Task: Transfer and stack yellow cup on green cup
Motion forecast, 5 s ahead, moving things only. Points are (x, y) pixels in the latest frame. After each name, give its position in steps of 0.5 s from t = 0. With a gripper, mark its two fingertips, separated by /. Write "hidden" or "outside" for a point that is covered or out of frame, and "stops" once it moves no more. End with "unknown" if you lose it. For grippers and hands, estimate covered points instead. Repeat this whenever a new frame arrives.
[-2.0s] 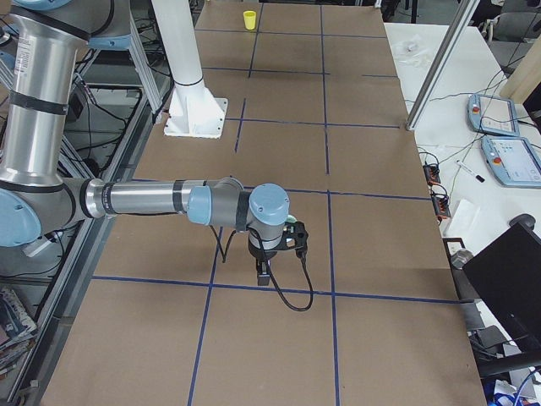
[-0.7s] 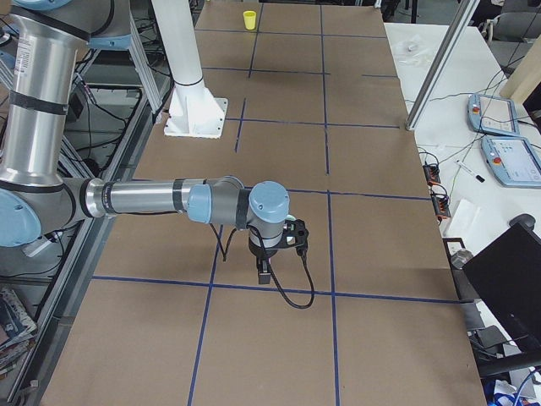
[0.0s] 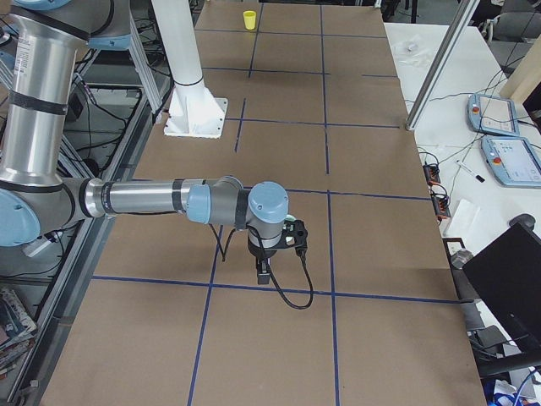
yellow cup: (249, 19) (249, 19) (249, 19) (249, 19) (249, 19) (249, 19) (249, 19) (249, 19) (249, 19) (251, 14) (253, 8)
robot's left gripper: outside/(293, 3) (288, 13)/(294, 22) (280, 18)/(290, 26) (267, 17)/(280, 22) (251, 22)/(265, 24) (240, 25)/(254, 25) (241, 20)/(255, 20) (242, 21)/(255, 21) (243, 18)/(255, 19) (245, 14)/(254, 15) (248, 3)/(257, 4)

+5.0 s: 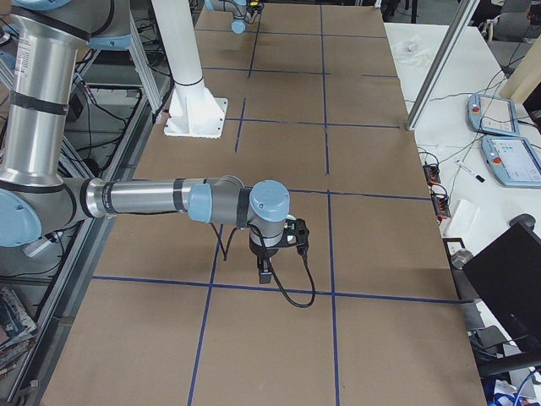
yellow cup: (253, 8) hidden hidden hidden hidden (356, 17) (352, 33) (347, 53) (342, 68) (337, 74) (332, 79)
robot's left gripper: (248, 3)/(257, 4) outside outside outside outside (356, 8)/(359, 15) (354, 37)/(354, 45) (349, 57)/(350, 66) (343, 71)/(345, 80) (337, 77)/(339, 86) (336, 79)/(337, 89)
robot's right gripper: (261, 248)/(263, 278) (260, 250)/(262, 279) (260, 250)/(261, 279) (260, 250)/(261, 279) (260, 250)/(261, 279) (261, 250)/(261, 279) (264, 246)/(265, 275) (284, 222)/(288, 250) (316, 172)/(318, 197) (323, 119)/(323, 140) (327, 83)/(327, 100)

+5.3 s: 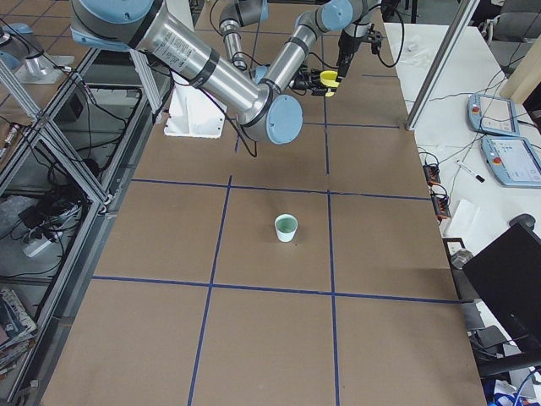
yellow cup: (329, 83) (329, 83) (330, 84) (330, 84) (330, 84) (330, 84) (330, 83) (330, 83) (338, 71) (350, 52) (360, 48)
robot's right gripper: (337, 69)/(336, 84) (333, 70)/(333, 83) (327, 77)/(328, 88) (329, 79)/(330, 88) (330, 80)/(331, 88) (328, 83)/(329, 90) (328, 84)/(329, 89) (329, 85)/(329, 88) (333, 82)/(333, 82) (352, 53)/(352, 53) (361, 57)/(361, 57)

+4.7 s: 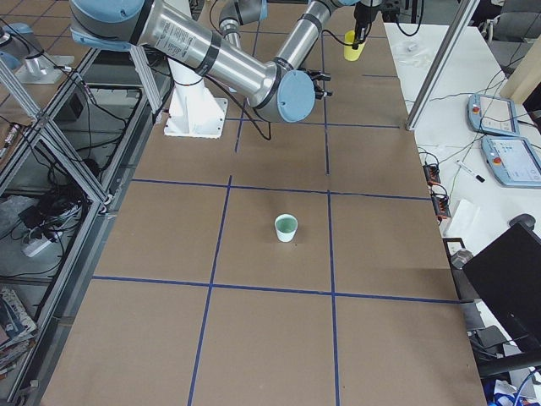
yellow cup: (353, 46) (358, 58) (348, 85) (329, 115) (305, 152) (284, 195) (280, 212) (284, 215) (285, 215) (286, 216) (286, 221)
robot's left gripper: (330, 80)/(331, 94) (341, 69)/(342, 84) (358, 49)/(356, 64) (364, 41)/(361, 54) (348, 35)/(345, 47) (332, 35)/(329, 45) (328, 35)/(325, 44) stops
robot's right gripper: (356, 48)/(356, 48) (360, 65)/(360, 65) (348, 91)/(348, 91) (331, 118)/(331, 118) (306, 158)/(307, 158) (284, 204)/(284, 205) (286, 221)/(286, 221) (288, 220)/(288, 221) (290, 220)/(290, 220) (292, 221)/(292, 222) (291, 219)/(293, 224)

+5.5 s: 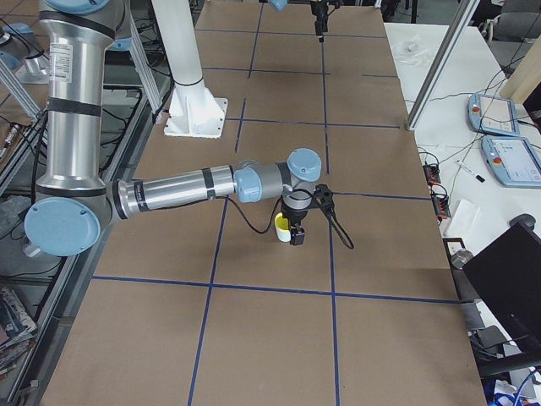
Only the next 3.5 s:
robot's left gripper: (325, 34)/(321, 43) (329, 16)/(322, 26) outside/(318, 7) outside/(299, 3) outside/(288, 2) stops
robot's right gripper: (286, 219)/(293, 240) (275, 243)/(280, 270) (271, 249)/(273, 278) (272, 249)/(273, 277) (271, 249)/(273, 278) (270, 250)/(272, 279) stops

